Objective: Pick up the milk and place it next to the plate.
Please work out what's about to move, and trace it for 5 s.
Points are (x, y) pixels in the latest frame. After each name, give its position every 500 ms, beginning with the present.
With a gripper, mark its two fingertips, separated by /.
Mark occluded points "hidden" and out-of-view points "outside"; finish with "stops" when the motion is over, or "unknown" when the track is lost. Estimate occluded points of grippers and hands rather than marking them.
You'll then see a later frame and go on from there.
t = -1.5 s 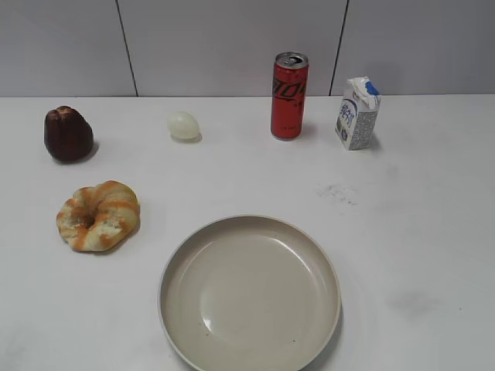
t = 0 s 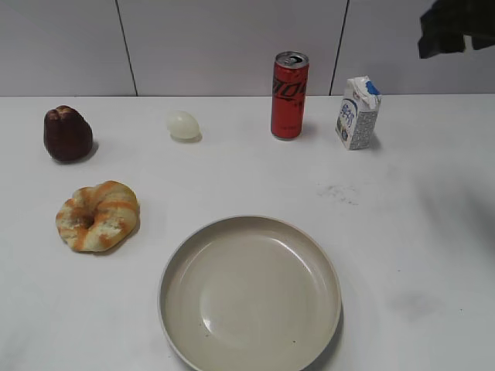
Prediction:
white and blue milk carton: (358, 113) (358, 113) (358, 113) (366, 104) (314, 124) (259, 146) (235, 162) (236, 173) (236, 179) stops
robot's right gripper: (424, 48)/(468, 42) (355, 66)/(389, 63) (341, 113)/(370, 109) (355, 100)/(372, 98) (360, 16)/(380, 11) (232, 124)/(240, 106) (233, 188)/(237, 170) (226, 168)/(234, 130) (344, 46)/(378, 21) (481, 77)/outside outside

